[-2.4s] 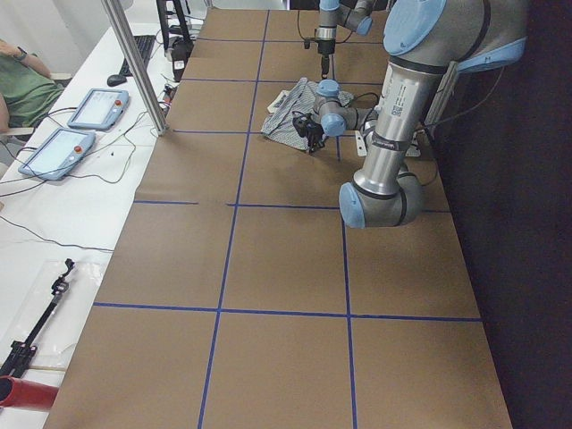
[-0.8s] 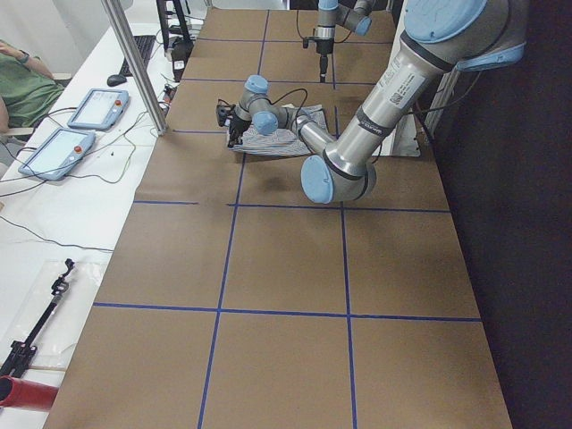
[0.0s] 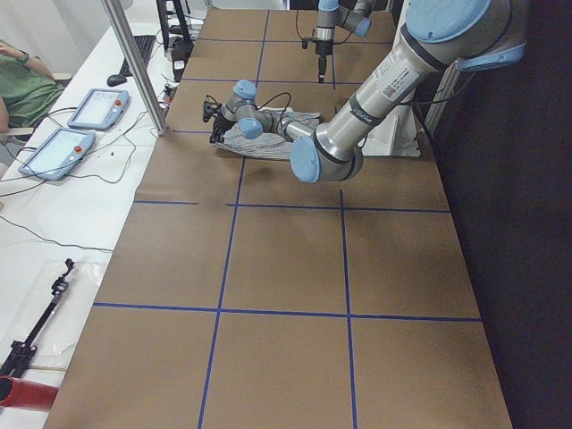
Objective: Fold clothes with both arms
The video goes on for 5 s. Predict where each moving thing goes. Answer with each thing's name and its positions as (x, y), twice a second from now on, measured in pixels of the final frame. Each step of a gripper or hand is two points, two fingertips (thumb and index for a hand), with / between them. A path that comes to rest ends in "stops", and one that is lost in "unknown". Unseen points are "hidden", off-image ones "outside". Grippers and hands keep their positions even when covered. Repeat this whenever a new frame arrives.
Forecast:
human hand on the right: (9, 49)/(3, 48) (9, 48)/(3, 48) (9, 49)/(3, 49) (9, 50)/(3, 50) (9, 51)/(3, 52) (10, 51)/(3, 55) (10, 52)/(4, 56) stops
robot's left gripper: (212, 143)/(212, 141) (208, 142)/(209, 128) (224, 147)/(225, 130) (237, 146)/(238, 128) (239, 147)/(240, 130) (239, 149)/(240, 131) stops
robot's right gripper: (321, 84)/(321, 80) (318, 87)/(318, 82) (313, 97)/(312, 88) (319, 114)/(314, 103) (321, 118)/(316, 111) (318, 118)/(314, 111) (317, 118)/(313, 113) (317, 119)/(314, 115) (317, 119)/(315, 116) (314, 116)/(314, 116) (308, 113)/(308, 113)

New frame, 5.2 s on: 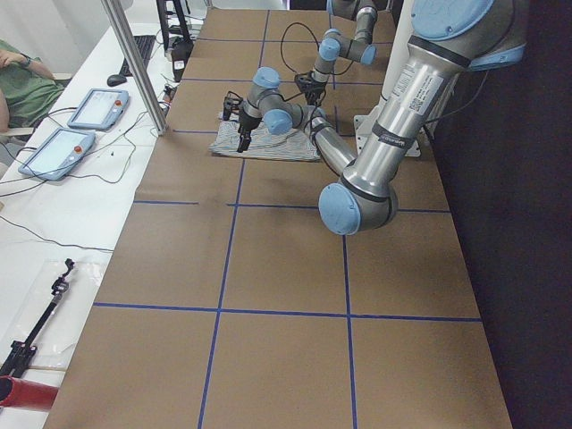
human hand on the right: (11, 55)/(4, 61) (10, 55)/(4, 60) (10, 55)/(4, 60) (10, 55)/(4, 59) (10, 55)/(4, 59) (10, 56)/(4, 61) (10, 59)/(4, 66) (11, 61)/(5, 69) (11, 61)/(5, 70) (13, 63)/(7, 72) (15, 65)/(10, 74)
robot's right gripper: (308, 112)/(308, 112) (309, 108)/(309, 108) (313, 100)/(313, 100) (313, 102)/(312, 97) (297, 110)/(293, 97) (291, 116)/(286, 103) (292, 115)/(287, 101) (291, 112)/(285, 98) (287, 99)/(282, 85) (274, 99)/(269, 85) (258, 114)/(253, 99)

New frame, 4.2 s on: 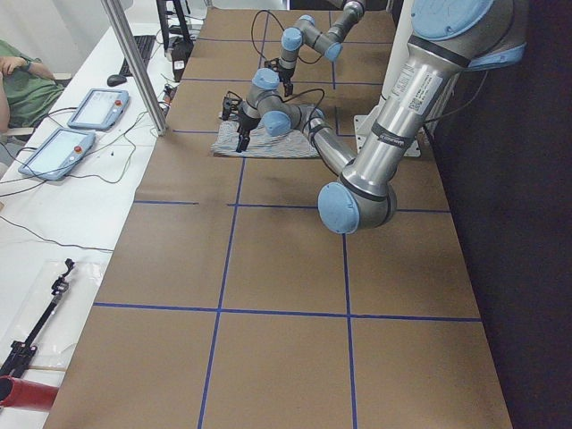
human hand on the left: (20, 60)/(26, 63) (21, 62)/(28, 65) (23, 63)/(29, 67) (24, 65)/(31, 68) (25, 65)/(31, 69) (25, 66)/(32, 70) (20, 67)/(23, 69) (14, 69)/(14, 67) (8, 70)/(4, 66) (8, 81)/(2, 77) (10, 84)/(2, 81)
human hand on the right: (12, 62)/(5, 71) (14, 64)/(9, 73) (17, 67)/(12, 76) (18, 68)/(13, 77) (19, 69)/(13, 76) (20, 70)/(13, 76) (33, 74)/(30, 80) (46, 79)/(47, 84) (60, 84)/(65, 88) (63, 84)/(69, 86) (63, 83)/(69, 86)
robot's left gripper: (238, 151)/(239, 134) (234, 152)/(236, 134) (230, 159)/(233, 141) (230, 160)/(233, 142) (230, 160)/(234, 143) (230, 159)/(234, 141) (231, 158)/(234, 140) (231, 157)/(234, 140) (234, 156)/(236, 138) (278, 150)/(273, 132) (309, 149)/(300, 134)
robot's right gripper: (284, 95)/(278, 81) (265, 107)/(260, 93) (256, 116)/(251, 102) (257, 118)/(252, 103) (257, 118)/(252, 103) (257, 117)/(252, 103) (254, 104)/(248, 90) (249, 92)/(243, 78) (247, 95)/(241, 82) (252, 95)/(250, 84) (261, 89)/(261, 79)

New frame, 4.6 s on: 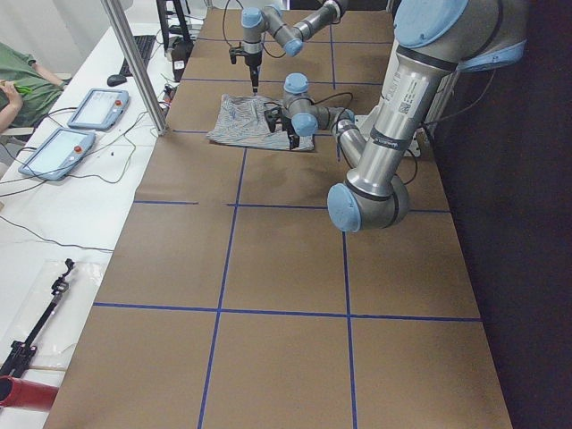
robot's left gripper: (293, 149)/(286, 132) (311, 150)/(301, 135) (314, 150)/(304, 136) (314, 150)/(304, 137) (312, 150)/(304, 138) (308, 147)/(306, 145) stops
robot's right gripper: (256, 93)/(254, 82) (262, 88)/(261, 79) (262, 88)/(262, 78) (262, 88)/(261, 78) (262, 88)/(261, 78) (263, 87)/(263, 77) (265, 87)/(266, 78) (285, 94)/(291, 86) (304, 110)/(315, 103) (303, 117)/(318, 111) (303, 118)/(317, 112)

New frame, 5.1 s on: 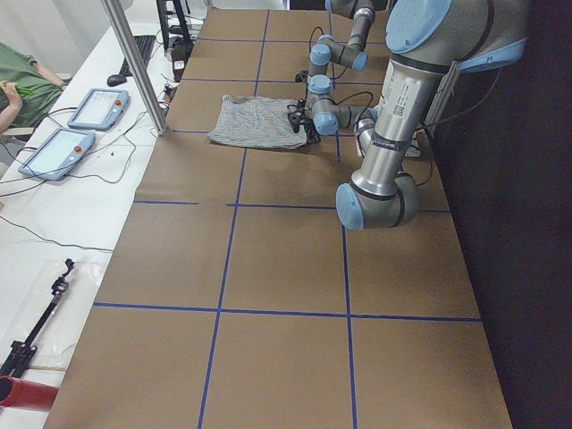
striped shirt: (264, 123) (264, 123) (264, 123) (264, 123) (265, 123) (277, 127) (280, 130) (277, 132) (272, 133) (268, 133) (264, 132)
robot's left gripper: (309, 144)/(309, 143) (309, 144)/(309, 143) (309, 144)/(309, 143) (309, 144)/(309, 143) (310, 143)/(310, 143) (326, 139)/(326, 138) (339, 137)/(339, 136) (314, 129)/(314, 128) (292, 137)/(291, 136) (266, 141)/(265, 140) (233, 155)/(226, 141)
robot's right gripper: (303, 118)/(317, 112) (305, 119)/(318, 114) (306, 118)/(316, 114) (309, 117)/(311, 116) (309, 116)/(309, 115) (319, 114)/(320, 113) (327, 114)/(328, 113) (307, 108)/(308, 108) (286, 112)/(287, 112) (264, 113)/(264, 113) (229, 110)/(236, 107)

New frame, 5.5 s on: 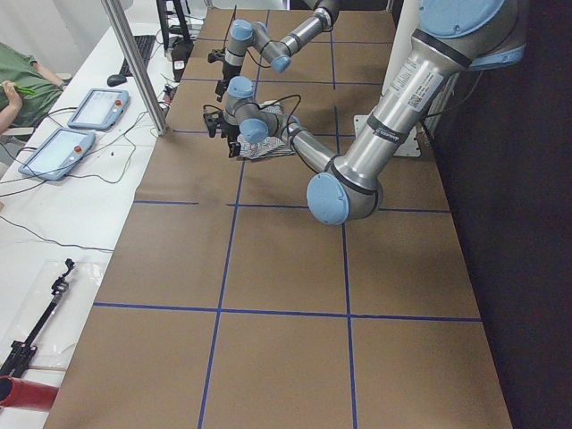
robot's left gripper: (231, 157)/(224, 139) (230, 163)/(226, 144) (230, 168)/(227, 149) (230, 169)/(226, 150) (230, 168)/(226, 149) (220, 168)/(219, 148) (192, 204)/(200, 182) (180, 269)/(198, 243) (200, 317)/(223, 288) (216, 331)/(234, 300) (237, 315)/(249, 284)
robot's right gripper: (219, 102)/(230, 95) (236, 112)/(238, 100) (248, 120)/(245, 105) (242, 116)/(238, 101) (228, 105)/(225, 91) (223, 72)/(221, 61) (243, 27)/(240, 18) (272, 1)/outside outside stops

